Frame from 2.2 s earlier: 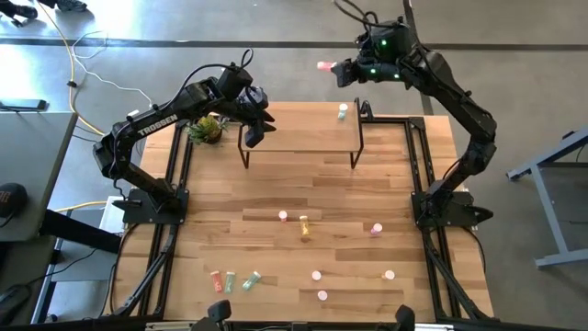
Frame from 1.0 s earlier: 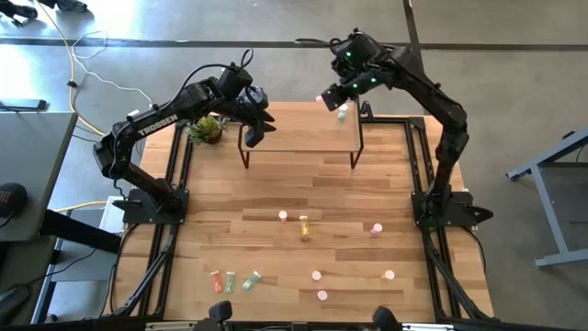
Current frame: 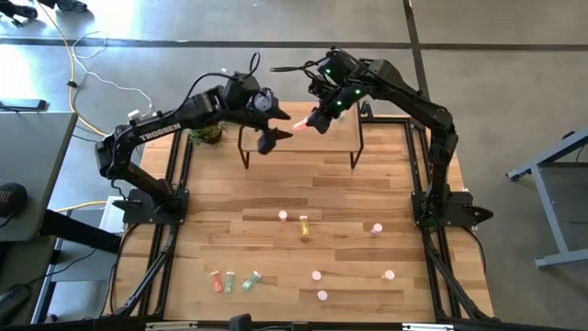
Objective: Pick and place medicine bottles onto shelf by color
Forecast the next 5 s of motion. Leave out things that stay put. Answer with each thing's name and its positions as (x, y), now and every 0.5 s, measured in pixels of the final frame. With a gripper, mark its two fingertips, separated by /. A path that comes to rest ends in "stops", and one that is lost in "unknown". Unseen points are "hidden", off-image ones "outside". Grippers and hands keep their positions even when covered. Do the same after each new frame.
coral red bottle with white cap: (302, 123) (299, 124) (296, 125) (295, 124) (295, 124) (297, 120) (300, 119) (307, 119) (304, 107) stops
robot's left gripper: (290, 119)/(292, 135) (294, 120)/(297, 135) (297, 121)/(300, 132) (299, 123)/(300, 129) (299, 124)/(300, 129) (298, 119)/(299, 124) (300, 118)/(303, 123) (310, 119)/(312, 124) (304, 103)/(307, 108) stops
robot's right gripper: (307, 125)/(310, 121) (300, 125)/(303, 122) (301, 126)/(304, 123) (302, 126)/(304, 123) (301, 125)/(304, 121) (307, 105)/(311, 99) (316, 96)/(320, 90) (316, 96)/(320, 89) (308, 84)/(313, 77) (300, 94)/(307, 88) (299, 98)/(307, 91)

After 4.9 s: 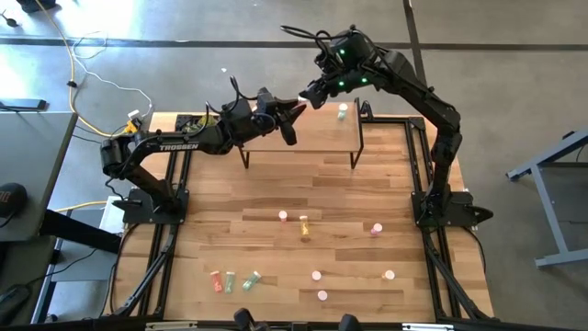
coral red bottle with white cap: (302, 103) (302, 103) (302, 102) (302, 101) (308, 96) (325, 88) (326, 104) (318, 115) stops
robot's left gripper: (303, 101)/(306, 105) (303, 99)/(306, 104) (303, 100)/(306, 104) (305, 102)/(309, 110) (299, 98)/(306, 109) (293, 93)/(300, 105) stops
robot's right gripper: (300, 96)/(307, 89) (297, 101)/(305, 94) (299, 101)/(303, 97) (299, 101)/(303, 98) (305, 94)/(309, 91) (330, 77)/(334, 73) (321, 110)/(324, 106) (311, 113)/(314, 109) (316, 109)/(319, 105) (316, 114)/(319, 110) (316, 114)/(319, 110)

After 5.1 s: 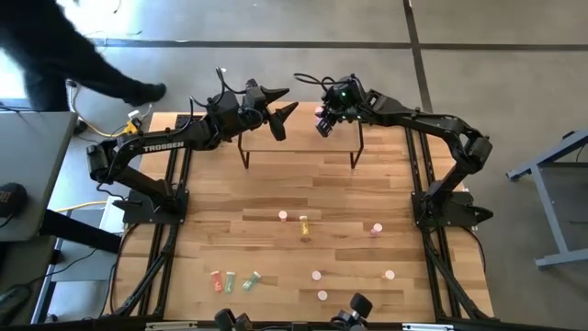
robot's left gripper: (290, 90)/(298, 103) (290, 90)/(298, 103) (290, 90)/(298, 103) (290, 94)/(298, 106) (284, 99)/(291, 113) (281, 114)/(286, 128) (277, 137)/(281, 153) (274, 160)/(278, 177) (273, 165)/(277, 181) (273, 170)/(277, 185) (273, 170)/(277, 186)
robot's right gripper: (316, 114)/(319, 110) (316, 116)/(321, 110) (315, 115)/(321, 108) (322, 113)/(328, 107) (327, 143)/(334, 138) (337, 185)/(343, 178) (361, 204)/(366, 195) (365, 228)/(368, 218) (351, 249)/(352, 239) (346, 254)/(345, 243) (342, 264)/(339, 251)

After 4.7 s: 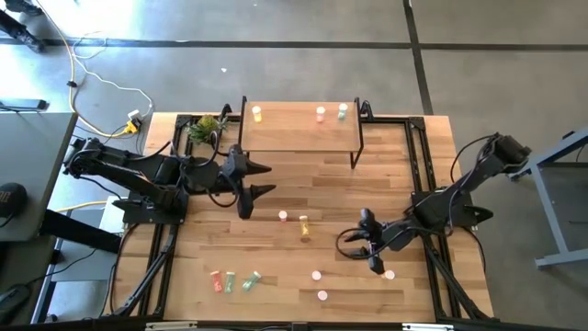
pink bottle with white cap: (316, 276) (316, 276) (316, 276) (316, 276) (316, 276) (316, 276) (316, 276) (313, 267) (309, 251) (301, 230) (292, 211)
robot's left gripper: (273, 170)/(277, 186) (273, 170)/(277, 186) (272, 170)/(277, 186) (273, 171)/(277, 187) (273, 171)/(277, 187) (272, 171)/(277, 187) (272, 172)/(276, 187) (270, 174)/(275, 189) (264, 182)/(268, 196) (264, 195)/(266, 209) (263, 192)/(262, 206)
robot's right gripper: (346, 255)/(345, 243) (339, 269)/(335, 256) (331, 277)/(328, 264) (323, 279)/(320, 266) (320, 281)/(316, 269) (316, 285)/(311, 273) (316, 282)/(313, 273) (314, 279)/(312, 274) (307, 256)/(307, 251) (298, 238)/(298, 234) (292, 216)/(293, 211)

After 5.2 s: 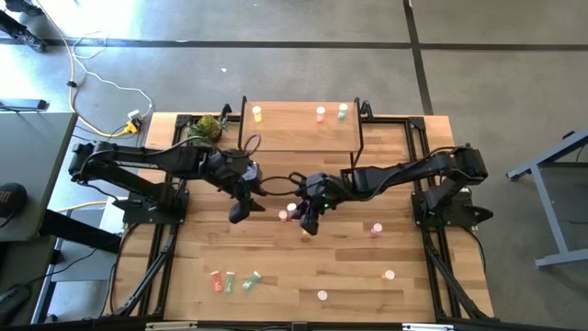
pink bottle with white cap: (292, 211) (294, 213) (295, 215) (294, 215) (294, 215) (294, 215) (295, 212) (296, 207) (297, 183) (296, 145) (285, 107)
robot's left gripper: (266, 197)/(265, 211) (286, 206)/(285, 219) (295, 208)/(294, 221) (295, 210)/(294, 220) (294, 214)/(294, 219) (295, 214)/(294, 219) (295, 212)/(294, 218) (294, 205)/(294, 210) (295, 185)/(295, 191) (296, 140)/(297, 146) (283, 95)/(286, 101)
robot's right gripper: (292, 217)/(293, 213) (294, 219)/(295, 215) (295, 222)/(296, 217) (293, 221)/(294, 217) (293, 221)/(294, 217) (293, 221)/(293, 217) (294, 222)/(296, 214) (296, 213)/(299, 205) (301, 186)/(305, 178) (313, 140)/(320, 134) (326, 117)/(333, 112)

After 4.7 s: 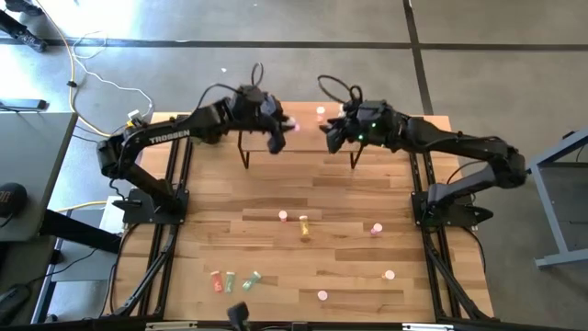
pink bottle with white cap: (293, 124) (280, 95) (281, 97) (286, 107) (287, 112) (288, 114) (289, 114) (289, 114) (289, 114) hidden (289, 114)
robot's left gripper: (292, 120)/(294, 126) (278, 88)/(280, 94) (278, 90)/(280, 96) (286, 103)/(288, 107) (287, 110)/(289, 115) (286, 112)/(288, 117) (287, 113)/(289, 118) (286, 112)/(289, 118) (286, 109)/(291, 119) (285, 102)/(291, 112) (287, 116)/(291, 127)
robot's right gripper: (320, 126)/(327, 121) (328, 116)/(336, 112) (332, 111)/(339, 107) (332, 111)/(339, 107) (332, 112)/(340, 107) (332, 112)/(340, 107) (333, 113)/(340, 108) (333, 113)/(340, 108) (333, 114)/(341, 109) (331, 118)/(339, 114) (329, 129)/(336, 124)

